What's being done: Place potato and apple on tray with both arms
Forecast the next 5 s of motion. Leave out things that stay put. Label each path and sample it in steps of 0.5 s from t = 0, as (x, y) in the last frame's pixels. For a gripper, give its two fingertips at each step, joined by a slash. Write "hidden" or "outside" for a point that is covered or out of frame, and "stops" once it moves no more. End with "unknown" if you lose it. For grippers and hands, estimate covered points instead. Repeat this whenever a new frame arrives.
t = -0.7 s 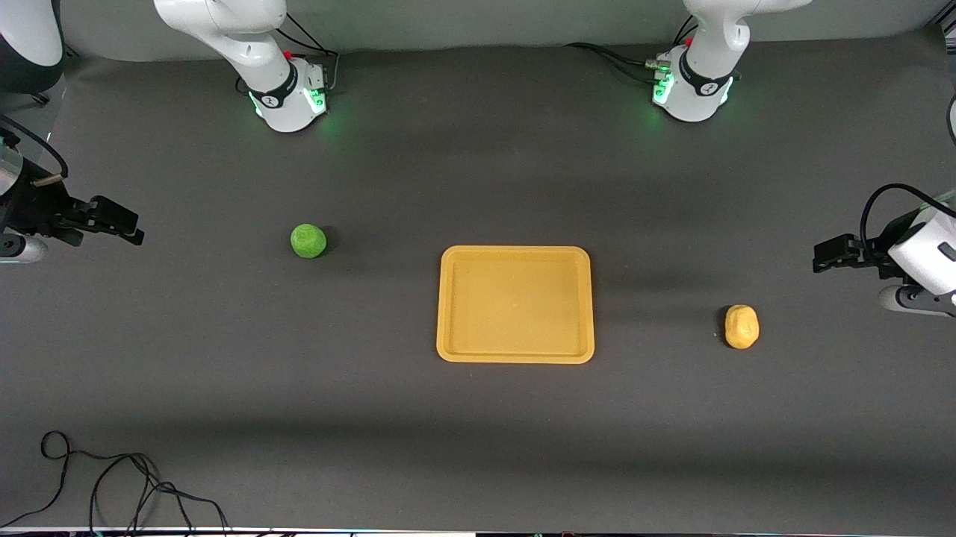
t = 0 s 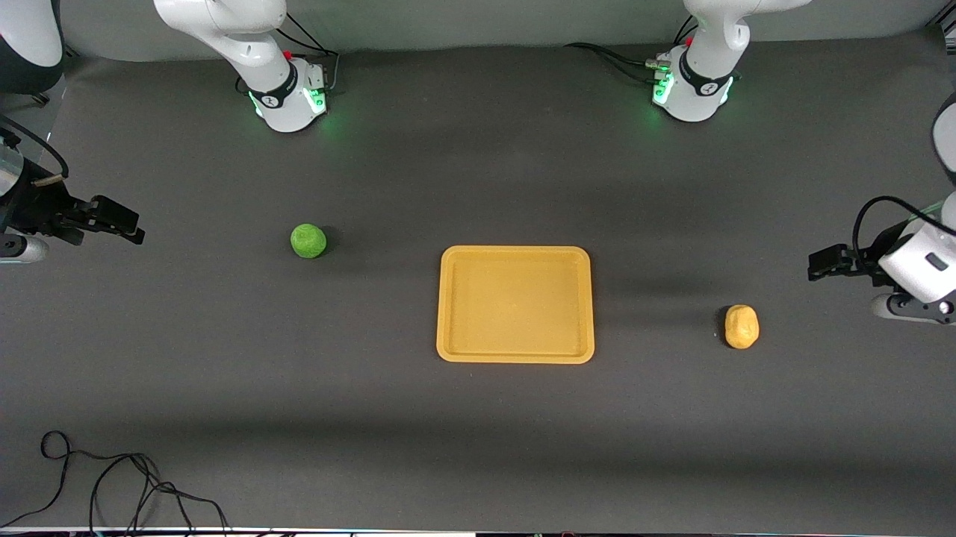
yellow potato: (741, 327) (741, 327) (741, 327) (738, 327) (727, 334) (652, 328) (613, 318) (585, 307) (571, 301) stops
robot's left gripper: (816, 273)/(875, 278) (772, 301)/(821, 305) (733, 324)/(775, 328) (728, 321)/(760, 324) (719, 329)/(743, 330) (644, 328)/(669, 325) (576, 304)/(601, 302) (565, 300)/(589, 298) (560, 297)/(588, 295) (578, 301)/(621, 297) (739, 299)/(793, 295)
robot's right gripper: (84, 240)/(140, 239) (82, 240)/(138, 240) (83, 241)/(138, 240) (84, 241)/(139, 241) (93, 240)/(147, 239) (134, 222)/(187, 220) (196, 166)/(246, 163) (221, 188)/(267, 185) (266, 227)/(305, 225) (287, 244)/(323, 242) (295, 245)/(322, 244)

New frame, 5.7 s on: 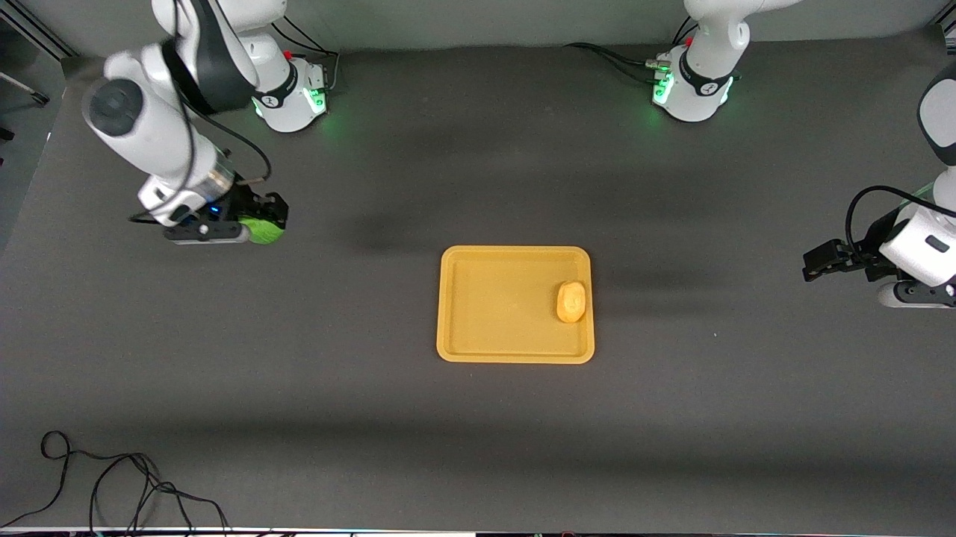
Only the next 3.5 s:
green apple: (263, 224) (312, 238) (484, 241) (522, 284) (516, 299) (510, 308) stops
robot's right gripper: (246, 225)/(280, 224) (293, 239)/(333, 239) (472, 244)/(510, 247) (504, 287)/(535, 289) (496, 308)/(526, 310) (494, 308)/(535, 312) (446, 270)/(497, 278) (319, 249)/(378, 252)

